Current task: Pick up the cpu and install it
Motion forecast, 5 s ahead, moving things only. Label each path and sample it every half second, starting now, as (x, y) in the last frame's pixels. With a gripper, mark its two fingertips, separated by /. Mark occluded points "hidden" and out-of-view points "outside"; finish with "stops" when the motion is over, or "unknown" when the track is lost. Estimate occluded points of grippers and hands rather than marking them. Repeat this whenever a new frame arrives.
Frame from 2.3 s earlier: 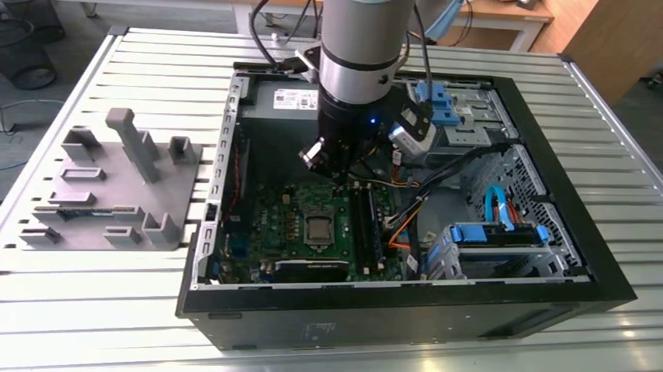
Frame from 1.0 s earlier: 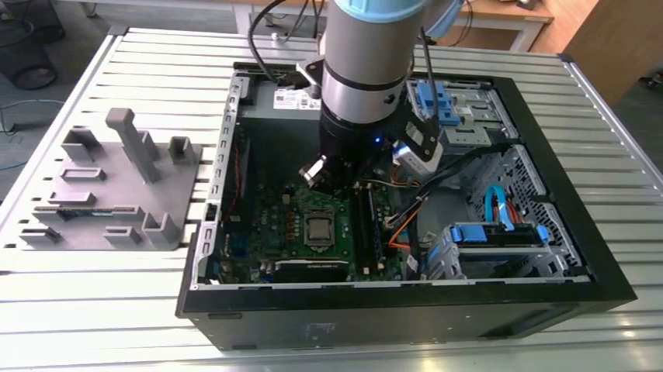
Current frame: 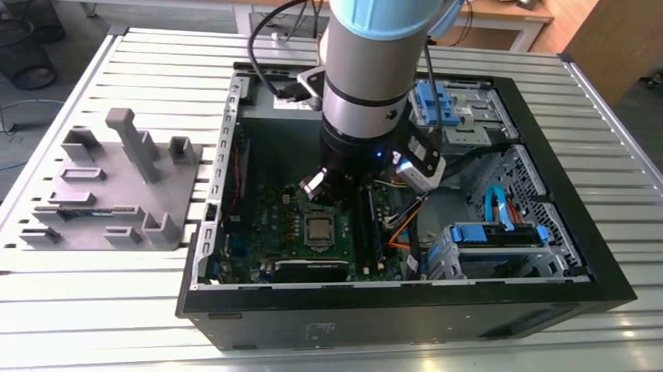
gripper: (350, 220)/(350, 220) (350, 224)/(350, 224) (351, 226)/(350, 226) (351, 226)/(350, 227) (351, 229)/(350, 229) (350, 231)/(350, 231) (350, 233)/(350, 233) stops

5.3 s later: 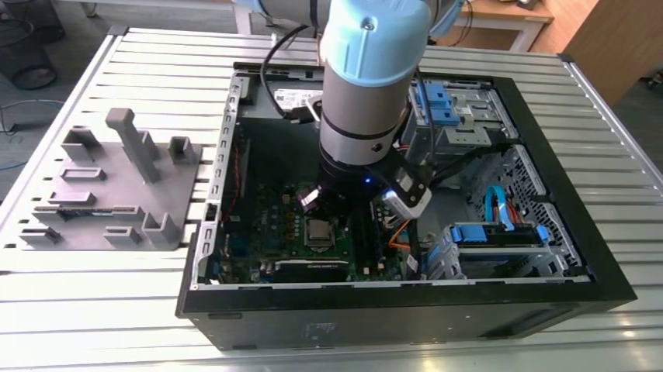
gripper: (349, 237)/(349, 237) (349, 238)/(348, 238) (349, 238)/(348, 238) (349, 238)/(349, 238) (349, 239)/(349, 240) (349, 243)/(349, 243) (349, 246)/(349, 246) (350, 250)/(350, 250) (350, 254)/(350, 254) stops

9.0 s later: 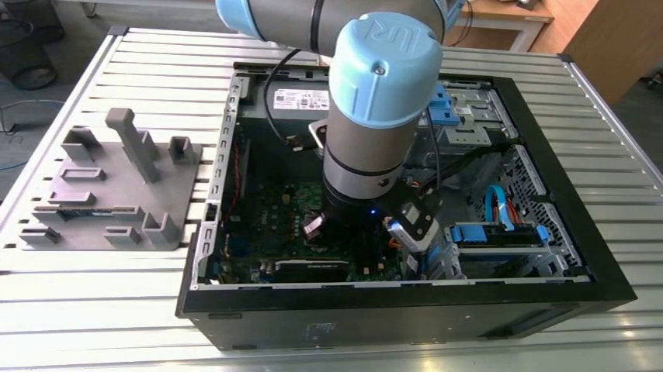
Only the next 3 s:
gripper: (354, 260)/(353, 260) (355, 254)/(354, 254) (356, 247)/(355, 247) (353, 244)/(352, 244) (342, 240)/(341, 240) stops

